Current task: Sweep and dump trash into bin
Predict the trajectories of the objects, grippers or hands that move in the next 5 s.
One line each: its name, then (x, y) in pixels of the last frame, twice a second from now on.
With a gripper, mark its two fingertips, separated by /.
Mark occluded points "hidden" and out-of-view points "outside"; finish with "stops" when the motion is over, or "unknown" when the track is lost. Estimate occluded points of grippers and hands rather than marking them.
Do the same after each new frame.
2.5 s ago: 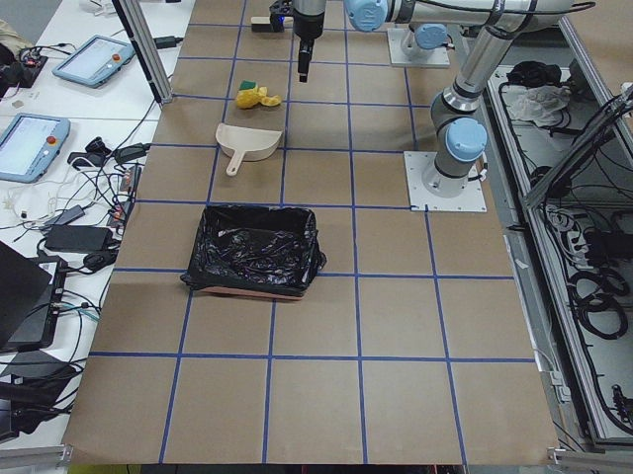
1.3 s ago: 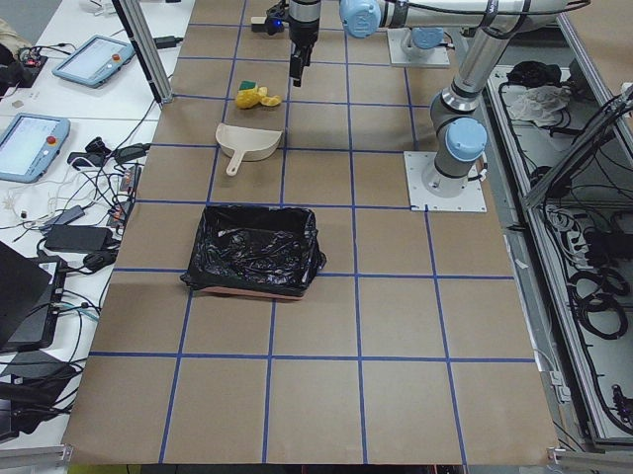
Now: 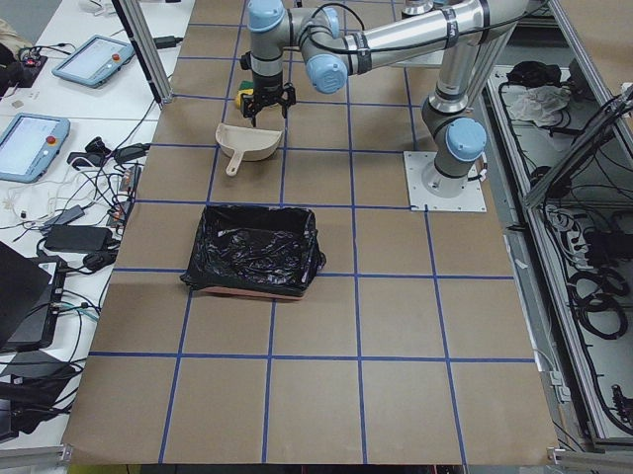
hand brush with black bristles: hidden hidden hidden (274, 23) (274, 23) (274, 22) (272, 22) (265, 28) (259, 34) (254, 45) (254, 62)
robot's left gripper: (255, 127)/(282, 119) (233, 144)/(261, 144) (217, 155)/(244, 159) (219, 161)/(243, 165) (221, 163)/(245, 166) (225, 165)/(241, 167) (229, 166)/(238, 167) stops
robot's right gripper: (300, 10)/outside (301, 19)/(301, 8) (303, 23)/(302, 14) (304, 23)/(303, 16) (304, 23)/(303, 18) (303, 23)/(303, 19) (303, 20)/(302, 17) (295, 20)/(295, 17) (289, 31)/(289, 28) (285, 47)/(286, 43) (286, 63)/(287, 60)

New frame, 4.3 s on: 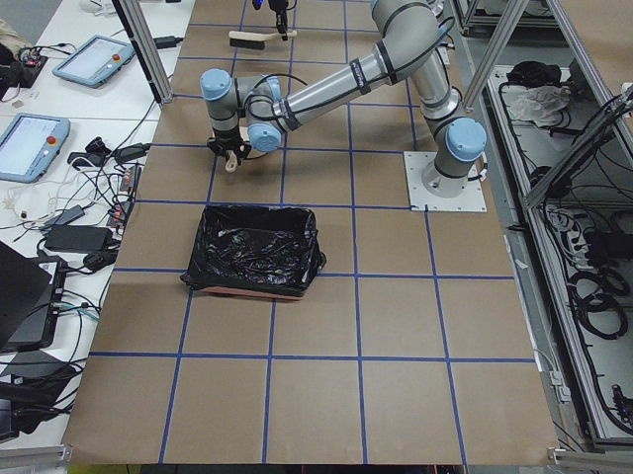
hand brush with black bristles: (254, 39) (254, 56) (256, 67) (259, 74) (262, 82) hidden hidden hidden hidden hidden hidden
robot's right gripper: (286, 43)/(287, 39) (285, 57)/(286, 54) (289, 70)/(290, 67) (293, 78)/(295, 74) (294, 86)/(296, 82) (293, 101)/(295, 97) (287, 111)/(290, 108) (289, 121)/(291, 117) (290, 128)/(292, 125) (290, 129)/(292, 126) (289, 122)/(291, 119)

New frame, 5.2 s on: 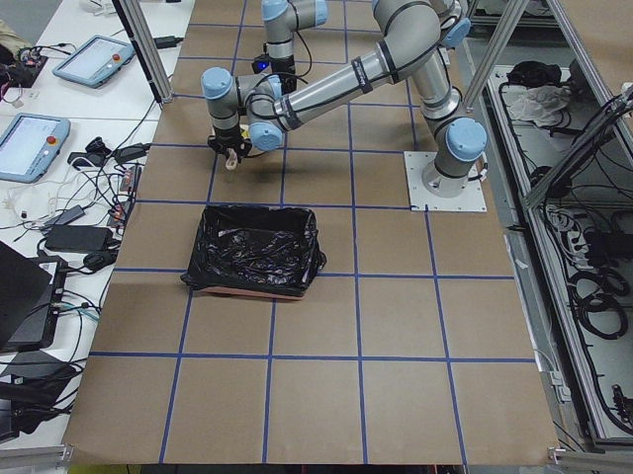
beige dustpan: (244, 137) (242, 134) (240, 135) (240, 144) (257, 178) (275, 214) (285, 241) (285, 254) stops
hand brush with black bristles: hidden hidden (257, 42) (262, 20) (265, 18) (267, 18) stops
yellow potato-shaped item: hidden hidden hidden (222, 146) (236, 180) (252, 216) (260, 241) (257, 250) hidden hidden hidden
yellow and green sponge: hidden hidden hidden hidden hidden hidden (268, 226) hidden hidden (283, 236) (285, 236)
golden croissant: (249, 131) (249, 130) (251, 131) (259, 140) (279, 171) (301, 205) (313, 230) (312, 245) (307, 243) (301, 241) (292, 241)
robot's left gripper: (230, 161)/(240, 161) (230, 158)/(239, 159) (230, 163)/(240, 163) (237, 175)/(248, 174) (253, 206)/(265, 204) (278, 259)/(291, 257) (284, 288)/(298, 287) (274, 289)/(289, 289) (260, 282)/(274, 282) (250, 274)/(264, 274) (243, 265)/(256, 266)
robot's right gripper: (289, 116)/(292, 113) (288, 85)/(291, 82) (290, 47)/(292, 43) (294, 22)/(295, 19) (296, 10)/(297, 7) (299, 18)/(299, 15) (298, 19)/(299, 16) (297, 21)/(297, 17) (297, 22)/(297, 18) (297, 24)/(297, 20) (295, 24)/(296, 14)

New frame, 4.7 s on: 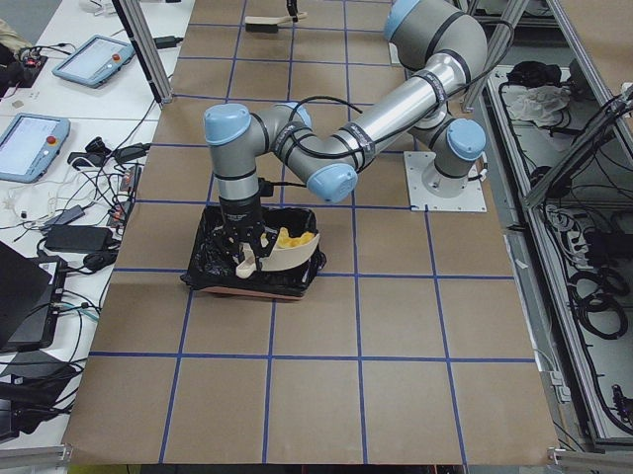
beige dustpan: (283, 252) (281, 252) (278, 245) (269, 212) (259, 171) (250, 140) (247, 137) (247, 141) (246, 145) stops
golden croissant: (299, 240) (285, 242) (284, 253) stops
robot's left gripper: (246, 269)/(259, 270) (243, 264)/(257, 265) (237, 254)/(251, 255) (237, 221)/(251, 224) (226, 175)/(238, 177) (225, 161)/(236, 163) (226, 164)/(236, 166) (229, 169)/(238, 170) (231, 170)/(241, 171) (231, 167)/(242, 167) (227, 156)/(249, 156)
robot's right gripper: (296, 23)/(297, 20) (294, 20)/(295, 8) outside outside outside outside outside outside stops

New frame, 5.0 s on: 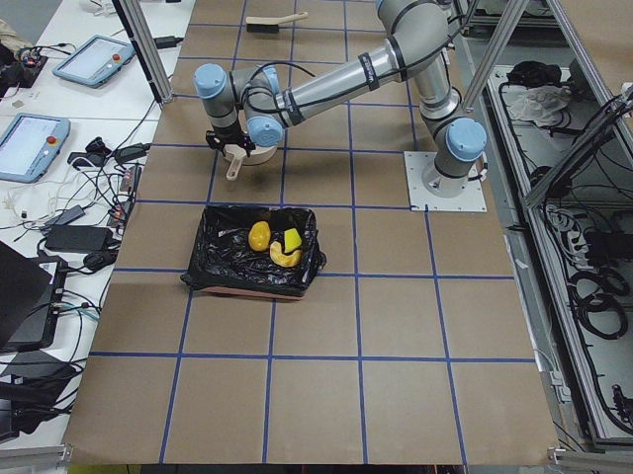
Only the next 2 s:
robot's left gripper: (227, 155)/(249, 155) (234, 115)/(257, 111) (260, 82)/(281, 71) (290, 78)/(297, 59) (297, 79)/(297, 57)

